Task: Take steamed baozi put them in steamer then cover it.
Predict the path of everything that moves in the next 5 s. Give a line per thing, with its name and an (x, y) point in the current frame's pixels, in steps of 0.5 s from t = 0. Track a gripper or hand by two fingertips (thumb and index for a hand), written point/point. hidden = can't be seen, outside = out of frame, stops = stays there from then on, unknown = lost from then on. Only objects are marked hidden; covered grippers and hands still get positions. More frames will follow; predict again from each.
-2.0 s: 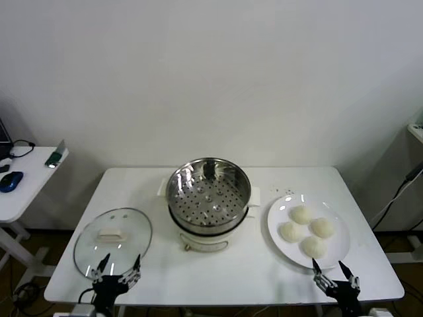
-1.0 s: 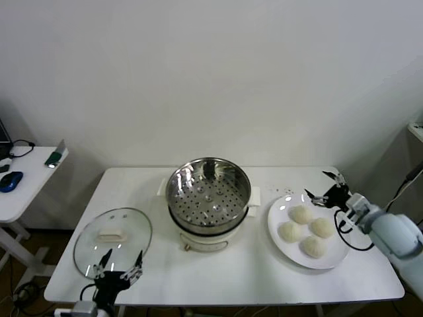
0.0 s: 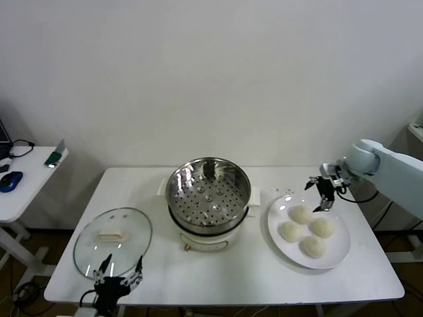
white steamed baozi: (301, 214) (301, 214) (301, 214) (301, 214) (298, 203) (278, 165) (236, 166) (210, 173) (209, 180) stops
robot's right gripper: (306, 194)/(313, 215) (302, 200)/(309, 221) (301, 204)/(308, 225) (301, 206)/(306, 223) (299, 193)/(306, 208) (257, 142)/(272, 155) (215, 160)/(234, 166) (200, 173)/(219, 176) (203, 179)/(220, 181) (202, 175)/(225, 178) (228, 148)/(250, 160)

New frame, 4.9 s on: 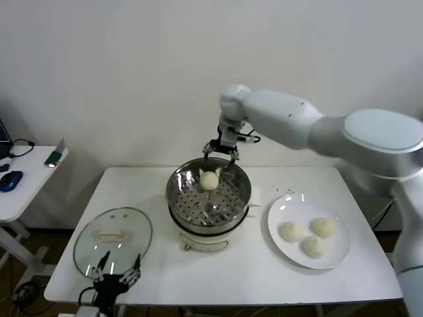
white steamed baozi: (290, 231) (290, 231) (290, 231) (290, 231) (290, 231) (289, 231) (289, 226) (286, 207) (249, 197) (212, 187) (195, 186)
robot's right gripper: (216, 153)/(239, 162) (280, 165)/(295, 185) (297, 201)/(305, 225) (294, 216)/(301, 240) (293, 219)/(299, 242) (290, 220)/(296, 241) (292, 223)/(296, 237) (293, 182)/(298, 196) (246, 154)/(251, 169) (203, 172)/(208, 187) (191, 185)/(195, 199)

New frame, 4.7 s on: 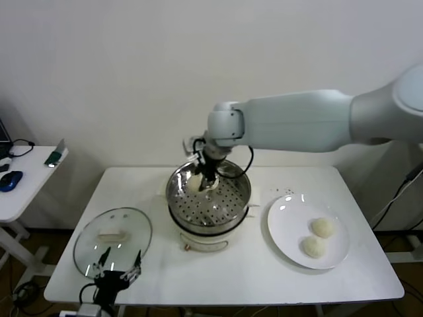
white steamed baozi: (197, 184) (193, 188) (190, 192) stops
white steamed baozi: (314, 246) (314, 246) (314, 246) (314, 246) (314, 246) (314, 246) (314, 246) (314, 246) (313, 246) (312, 244) (300, 194)
robot's right gripper: (197, 179)/(201, 193) (188, 187)/(192, 202) (189, 187)/(193, 201) (193, 177)/(200, 200) (252, 160)/(260, 184) (313, 198)/(322, 224) (319, 225)/(328, 251) (316, 231)/(324, 256) (312, 235)/(320, 259) (310, 234)/(318, 252) (290, 181)/(304, 198)

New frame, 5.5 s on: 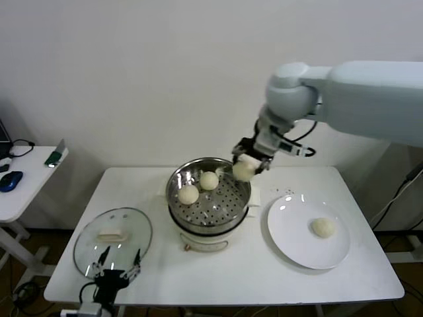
white steamed baozi: (244, 170) (229, 189) (215, 209) (209, 216) stops
white steamed baozi: (323, 227) (323, 227) (323, 227) (323, 227) (323, 227) (323, 227) (323, 227) (323, 227) (323, 227) (323, 227) (321, 218)
robot's right gripper: (229, 168)/(251, 178) (207, 203)/(229, 206) (202, 217)/(223, 218) (199, 218)/(222, 219) (201, 209)/(228, 212) (244, 161)/(267, 176) (310, 179)/(324, 203) (329, 207)/(340, 230) (327, 214)/(336, 237) (323, 218)/(331, 239) (322, 213)/(329, 232)

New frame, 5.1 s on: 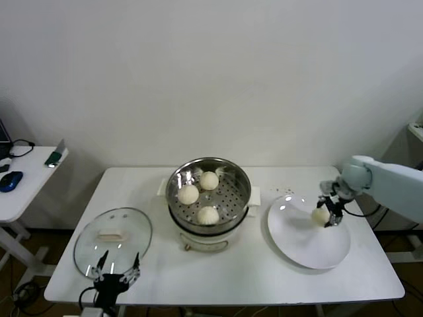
white steamed baozi: (321, 216) (285, 196) (248, 175) (236, 181) (229, 194) (229, 198) stops
human hand: outside outside (0, 193)/(8, 188) (0, 185)/(9, 180) (1, 175)/(11, 169) stops
robot's left gripper: (107, 250)/(137, 251) (109, 248)/(139, 250) (110, 248)/(140, 250) (108, 248)/(138, 250) (108, 248)/(138, 249) (108, 248)/(137, 250) (107, 248)/(137, 249) (109, 242)/(139, 244) (105, 231)/(135, 234) (89, 222)/(120, 229) (76, 217)/(100, 229)
robot's right gripper: (320, 207)/(327, 225) (296, 162)/(306, 181) (246, 159)/(255, 180) (229, 176)/(236, 196) (230, 186)/(237, 204) (229, 185)/(238, 206) (228, 165)/(235, 189) (241, 115)/(231, 138) (294, 117)/(272, 132) (328, 172)/(303, 179) (335, 231)/(307, 236)

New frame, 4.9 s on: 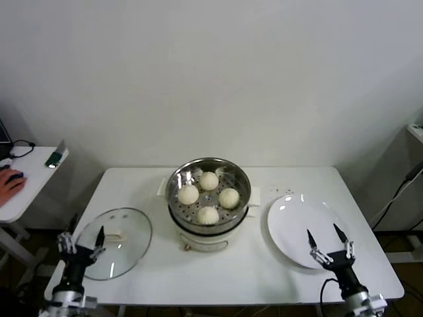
glass lid with white handle: (113, 243) (113, 243) (113, 243) (113, 243) (112, 241) (109, 237) (106, 233) (102, 214) (123, 189) (169, 183) (213, 184)
robot's left gripper: (76, 214)/(103, 225) (84, 230)/(96, 243) (98, 231)/(105, 244) (101, 222)/(108, 235) (104, 219)/(110, 231) (107, 223)/(109, 227) (106, 221)/(106, 222) (92, 194)/(93, 195) (107, 166)/(109, 168) (159, 158)/(160, 160) (204, 160)/(204, 162)
robot's right gripper: (334, 225)/(307, 230) (333, 246)/(306, 249) (335, 255)/(307, 258) (336, 261)/(307, 263) (336, 261)/(307, 264) (334, 261)/(305, 264) (334, 260)/(305, 263) (332, 260)/(303, 264) (330, 256)/(302, 260) (333, 251)/(304, 255) (338, 250)/(309, 254)

